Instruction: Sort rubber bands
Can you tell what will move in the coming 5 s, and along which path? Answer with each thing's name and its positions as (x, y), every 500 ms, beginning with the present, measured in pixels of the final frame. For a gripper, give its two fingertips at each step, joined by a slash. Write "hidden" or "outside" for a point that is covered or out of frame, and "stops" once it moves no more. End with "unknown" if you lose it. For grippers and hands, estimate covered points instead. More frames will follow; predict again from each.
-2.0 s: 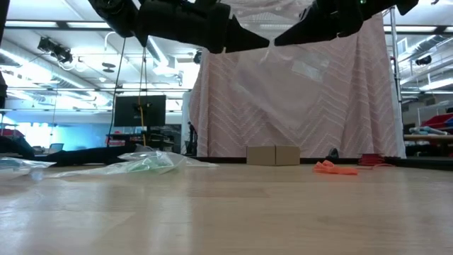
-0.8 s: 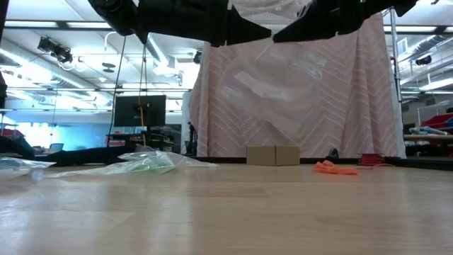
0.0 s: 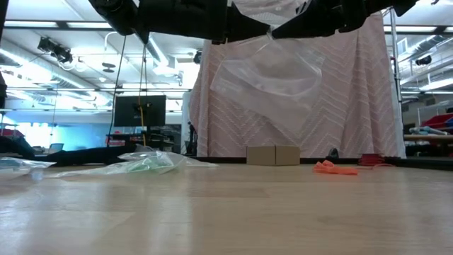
clear plastic zip bag: (270, 83) (278, 91) (275, 95) (272, 96) (267, 93) (263, 90) (263, 89) (267, 95) (275, 108) (281, 130) (279, 128)
robot's left gripper: (270, 33)/(270, 33) (268, 43)/(268, 43) (265, 50)/(265, 50) (263, 52)/(264, 52) (266, 44)/(266, 44) (268, 36)/(268, 36) (269, 36)/(269, 35) (265, 40)/(266, 40) (263, 40)/(265, 40) (260, 53)/(261, 52) (254, 84)/(257, 80)
robot's right gripper: (272, 31)/(272, 31) (275, 43)/(274, 43) (280, 52)/(278, 51) (275, 39)/(273, 38) (275, 39)/(273, 38) (275, 42)/(274, 41) (277, 50)/(277, 50) (284, 64)/(284, 64) (288, 76)/(288, 76) (287, 106)/(287, 106) (285, 100)/(285, 100)

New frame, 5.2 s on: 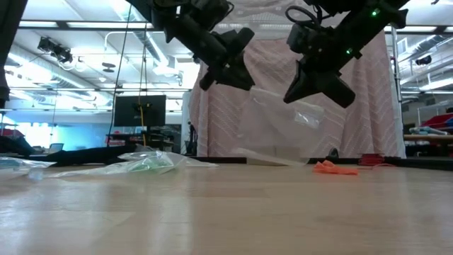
clear plastic zip bag: (279, 127) (279, 128) (278, 128) (271, 131) (264, 134) (261, 134) (257, 134) stops
robot's left gripper: (249, 89)/(253, 85) (256, 82)/(260, 78) (256, 93)/(259, 84) (256, 98)/(261, 86) (248, 105)/(255, 95) (247, 107)/(254, 98) (247, 109)/(254, 101) (247, 110)/(254, 102) (246, 110)/(253, 103) (242, 108)/(250, 102) (246, 104)/(253, 97)
robot's right gripper: (285, 100)/(285, 100) (285, 100)/(285, 100) (285, 100)/(285, 100) (282, 109)/(281, 109) (269, 106)/(269, 106) (266, 110)/(266, 110) (263, 108)/(263, 108) (261, 109)/(261, 109) (258, 104)/(258, 104) (259, 107)/(259, 107) (260, 109)/(260, 109)

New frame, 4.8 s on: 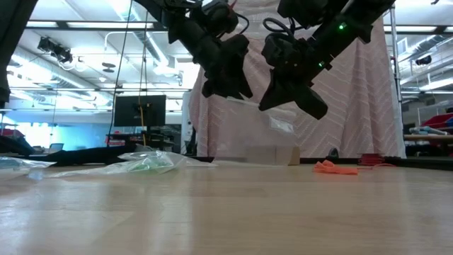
clear plastic zip bag: (256, 133) (256, 133) (266, 136) (262, 135) (263, 137) (265, 139) (260, 137) (255, 135) (260, 132) (266, 127) (261, 128)
robot's left gripper: (243, 104)/(250, 97) (246, 107)/(253, 100) (246, 113)/(253, 108) (247, 112)/(248, 112) (238, 117)/(238, 117) (233, 119)/(233, 119) (247, 110)/(247, 106) (247, 112)/(249, 106) (242, 118)/(244, 112) (246, 117)/(247, 110) (250, 113)/(250, 113)
robot's right gripper: (260, 108)/(260, 108) (257, 107)/(257, 107) (257, 107)/(257, 107) (260, 110)/(260, 110) (264, 114)/(264, 114) (267, 117)/(267, 117) (267, 117)/(267, 117) (258, 109)/(258, 109) (254, 102)/(254, 102) (250, 95)/(250, 95) (251, 96)/(251, 96)

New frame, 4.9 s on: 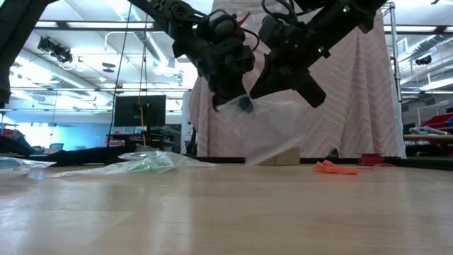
clear plastic zip bag: (263, 127) (255, 129) (249, 131) (249, 133) (253, 132) (257, 129) (260, 127) (261, 128) (252, 123) (258, 124) (266, 125)
robot's left gripper: (251, 111)/(251, 110) (240, 121)/(240, 121) (238, 123)/(238, 123) (238, 124)/(238, 124) (242, 121)/(242, 121) (249, 116)/(249, 116) (252, 112)/(252, 112) (255, 108)/(256, 108) (259, 99)/(259, 99) stops
robot's right gripper: (251, 95)/(251, 95) (260, 104)/(260, 104) (253, 97)/(253, 97) (252, 91)/(252, 91) (254, 86)/(254, 86) (249, 84)/(249, 84) (251, 92)/(251, 92) (259, 103)/(259, 103) (269, 114)/(269, 114) (278, 119)/(278, 119) (263, 103)/(263, 103)

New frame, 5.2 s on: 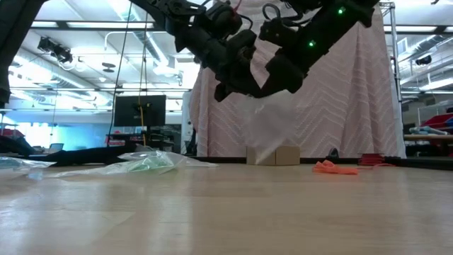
clear plastic zip bag: (269, 125) (265, 125) (264, 125) (252, 125) (241, 120) (234, 124) (228, 129) (233, 130) (238, 128) (237, 129) (226, 127)
robot's left gripper: (262, 97)/(262, 96) (258, 101)/(258, 101) (261, 99)/(261, 99) (264, 96)/(264, 96) (260, 91)/(260, 91) (232, 105)/(232, 105) (221, 112)/(221, 112) (228, 109)/(228, 109) (235, 106)/(235, 106) (236, 105)/(236, 105) (237, 102)/(237, 102)
robot's right gripper: (259, 96)/(259, 96) (261, 94)/(261, 94) (261, 94)/(261, 94) (265, 105)/(265, 105) (263, 130)/(263, 130) (260, 135)/(260, 135) (254, 129)/(254, 129) (237, 107)/(237, 107) (232, 97)/(232, 97) (236, 103)/(236, 103) (241, 106)/(241, 106)

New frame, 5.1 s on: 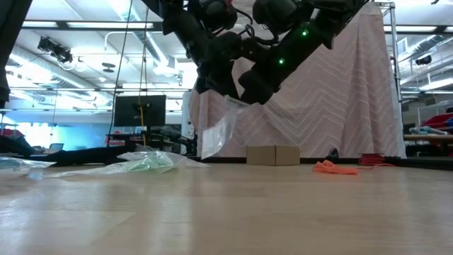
clear plastic zip bag: (223, 127) (224, 124) (219, 115) (219, 116) (222, 120) (223, 121) (225, 123) (230, 123) (236, 123) (246, 124) (226, 135)
robot's left gripper: (237, 102)/(237, 102) (237, 103)/(237, 102) (231, 92)/(231, 92) (217, 94)/(217, 94) (217, 95)/(217, 95) (219, 93)/(219, 93) (215, 102)/(215, 102) (215, 103)/(215, 103) (236, 91)/(236, 91) (236, 104)/(236, 104) (215, 122)/(215, 122)
robot's right gripper: (239, 106)/(239, 106) (231, 104)/(231, 104) (225, 112)/(225, 112) (237, 123)/(237, 123) (237, 122)/(237, 122) (237, 121)/(237, 121) (235, 113)/(235, 113) (236, 77)/(237, 76) (303, 99)/(301, 97) (311, 111)/(310, 110) (288, 99)/(285, 96)

